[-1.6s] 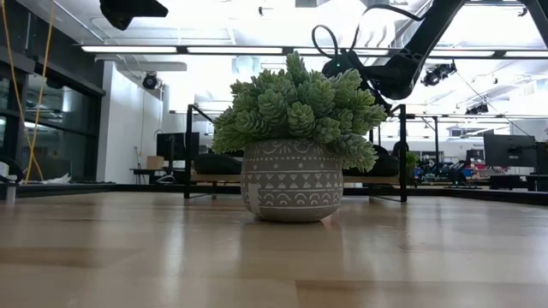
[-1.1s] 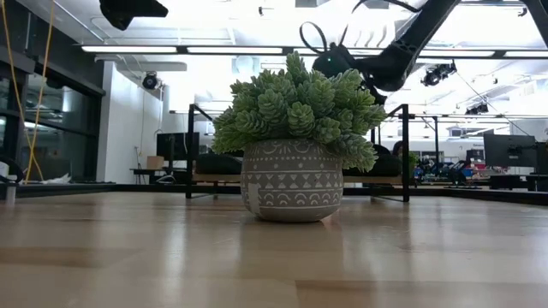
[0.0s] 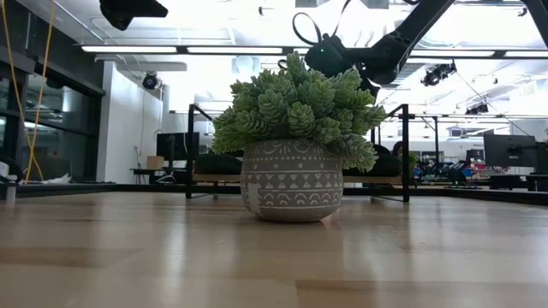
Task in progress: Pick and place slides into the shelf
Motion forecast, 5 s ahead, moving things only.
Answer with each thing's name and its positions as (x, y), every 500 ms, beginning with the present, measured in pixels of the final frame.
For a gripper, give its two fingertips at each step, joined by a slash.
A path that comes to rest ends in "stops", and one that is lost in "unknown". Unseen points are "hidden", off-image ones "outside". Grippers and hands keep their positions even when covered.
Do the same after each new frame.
robot's right gripper: (267, 142)/(268, 140) (278, 133)/(277, 129) (288, 133)/(286, 131) (285, 132)/(279, 136) (275, 136)/(274, 135) (278, 150)/(279, 149) (281, 150)/(283, 150) (280, 150)/(283, 150) (271, 140)/(273, 141) (243, 99)/(247, 105) (227, 51)/(233, 67)

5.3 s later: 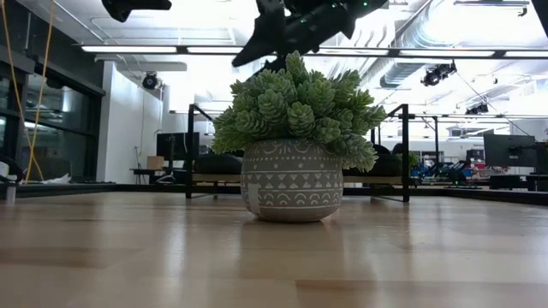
robot's left gripper: (176, 3)/outside outside outside outside outside outside outside outside outside outside outside
robot's right gripper: (235, 64)/(243, 83) (231, 32)/(234, 59) outside/(227, 10) outside outside outside outside outside outside outside outside

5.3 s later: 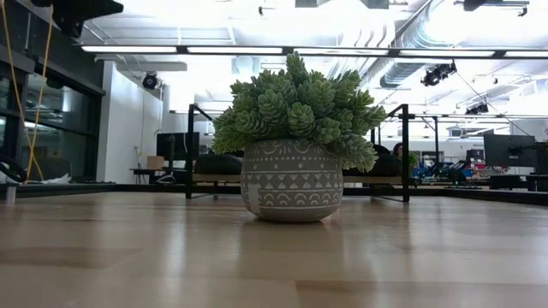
robot's left gripper: (128, 4)/outside outside (135, 24)/(123, 6) (153, 36)/(144, 21) (156, 50)/(152, 38) (156, 54)/(152, 41) (156, 54)/(152, 41) (156, 56)/(152, 43) (158, 74)/(154, 62) (157, 84)/(153, 75) (155, 97)/(151, 91)
robot's right gripper: outside outside outside outside outside outside outside/(416, 3) (421, 16)/(411, 33) (419, 27)/(411, 42) (413, 52)/(406, 64) (411, 91)/(406, 98)

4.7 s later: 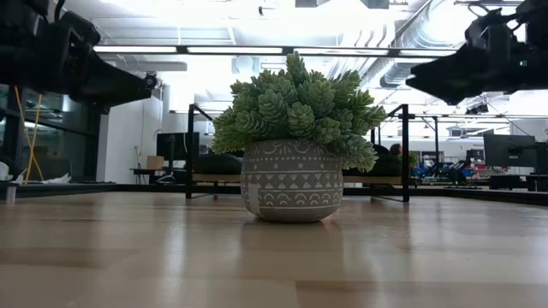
robot's right gripper: (410, 70)/(405, 80) (413, 110)/(409, 114) (415, 120)/(411, 123) stops

